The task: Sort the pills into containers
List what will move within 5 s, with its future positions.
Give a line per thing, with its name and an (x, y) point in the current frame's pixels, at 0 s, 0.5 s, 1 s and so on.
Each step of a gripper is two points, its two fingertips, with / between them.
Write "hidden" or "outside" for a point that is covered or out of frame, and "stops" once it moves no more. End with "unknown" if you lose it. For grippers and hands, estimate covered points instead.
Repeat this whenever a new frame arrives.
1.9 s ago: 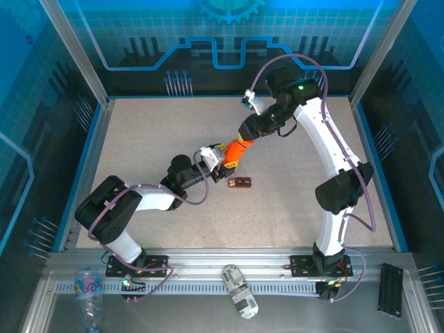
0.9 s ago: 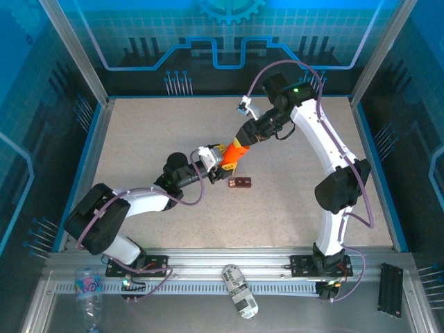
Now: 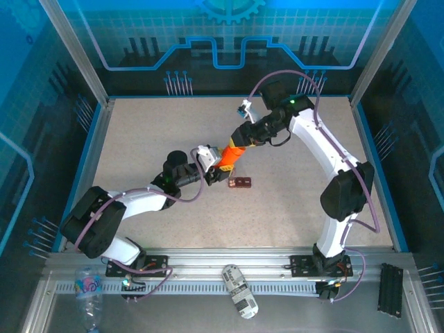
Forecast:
orange pill bottle: (231, 154) (233, 151) (235, 148) (235, 143) (232, 138) stops
robot's left gripper: (226, 154)/(233, 166) (226, 150)/(234, 161) (230, 146)/(237, 158) (231, 145)/(239, 156) (231, 136)/(238, 148) stops
robot's right gripper: (231, 146)/(238, 146) (228, 142)/(237, 142) (224, 140)/(236, 140) (241, 111)/(254, 114) (247, 114)/(262, 111) (232, 122)/(248, 114) (231, 127)/(245, 120) (231, 128)/(242, 122) (231, 130)/(240, 125) (230, 130)/(242, 123) (229, 127)/(243, 120)

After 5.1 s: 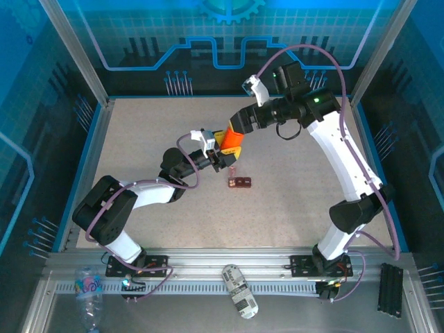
robot's right gripper: (230, 125)/(245, 119) (231, 127)/(244, 120) (231, 127)/(243, 122) (234, 128)/(241, 124) (235, 130)/(243, 126) (230, 126)/(239, 125) (231, 127)/(241, 128) (230, 128)/(241, 129) (227, 128)/(242, 130) (231, 122)/(251, 121) (239, 123)/(252, 115)

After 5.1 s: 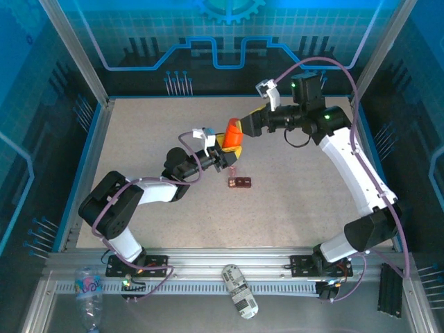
robot's right gripper: (237, 124)/(250, 117) (232, 128)/(243, 121) (231, 125)/(239, 121) (232, 125)/(238, 121) (230, 127)/(236, 124) (228, 131)/(238, 131) (226, 128)/(236, 128) (224, 131)/(235, 130) (223, 130)/(236, 130) (224, 120)/(243, 120) (239, 121)/(254, 113)

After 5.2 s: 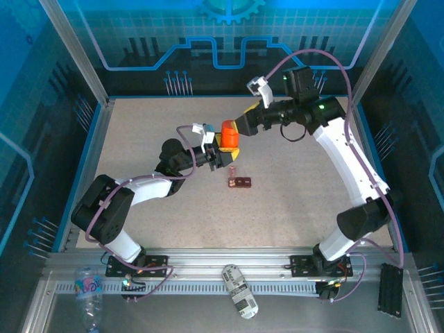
orange pill bottle: (230, 137) (231, 139) (231, 139) (230, 142) (231, 140) (234, 142) (235, 144) (235, 144) (234, 145) (232, 143) (232, 141)
robot's left gripper: (234, 140)/(237, 150) (235, 143)/(238, 152) (235, 144)/(238, 153) (231, 146)/(238, 154) (232, 141)/(239, 150) (236, 145)/(240, 154) (239, 147)/(242, 157) (239, 147)/(242, 157) (235, 149)/(241, 158) (227, 144)/(237, 152) (228, 138)/(236, 147)
robot's right gripper: (233, 125)/(244, 115) (226, 132)/(236, 123) (228, 131)/(234, 127) (225, 134)/(235, 132) (226, 128)/(244, 128) (247, 120)/(261, 112) (234, 136)/(245, 126) (233, 137)/(241, 131) (232, 138)/(241, 136) (229, 133)/(239, 133) (235, 120)/(253, 117)

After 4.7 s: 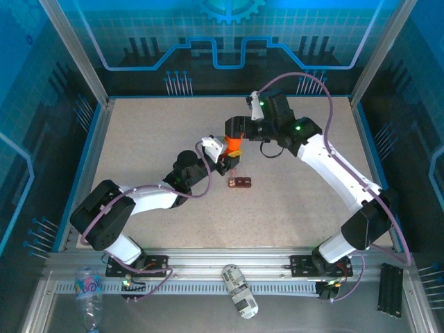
robot's left gripper: (229, 141)/(239, 150) (229, 140)/(235, 149) (234, 146)/(238, 156) (235, 147)/(238, 157) (234, 150)/(242, 159) (233, 143)/(241, 153) (232, 144)/(238, 154) (233, 145)/(239, 156) (233, 146)/(239, 156) (232, 148)/(238, 158) (230, 148)/(236, 158)
robot's right gripper: (227, 128)/(245, 129) (235, 122)/(251, 114) (225, 138)/(238, 128) (228, 137)/(235, 131) (231, 139)/(242, 138) (238, 127)/(253, 126) (236, 128)/(250, 115) (230, 141)/(241, 129) (230, 141)/(237, 132) (228, 141)/(236, 137) (225, 141)/(239, 139)

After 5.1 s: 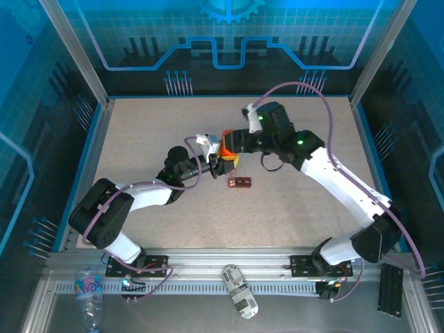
robot's left gripper: (231, 147)/(237, 157) (237, 145)/(240, 155) (239, 147)/(242, 158) (239, 148)/(242, 158) (235, 148)/(241, 158) (230, 145)/(238, 154) (235, 147)/(241, 157) (238, 149)/(241, 159) stops
robot's right gripper: (227, 140)/(243, 138) (236, 130)/(249, 119) (229, 140)/(239, 130) (231, 137)/(237, 131) (227, 141)/(236, 137) (229, 138)/(240, 137) (253, 127)/(270, 123) (239, 140)/(253, 131) (230, 145)/(244, 136) (229, 141)/(240, 134) (228, 141)/(236, 136)

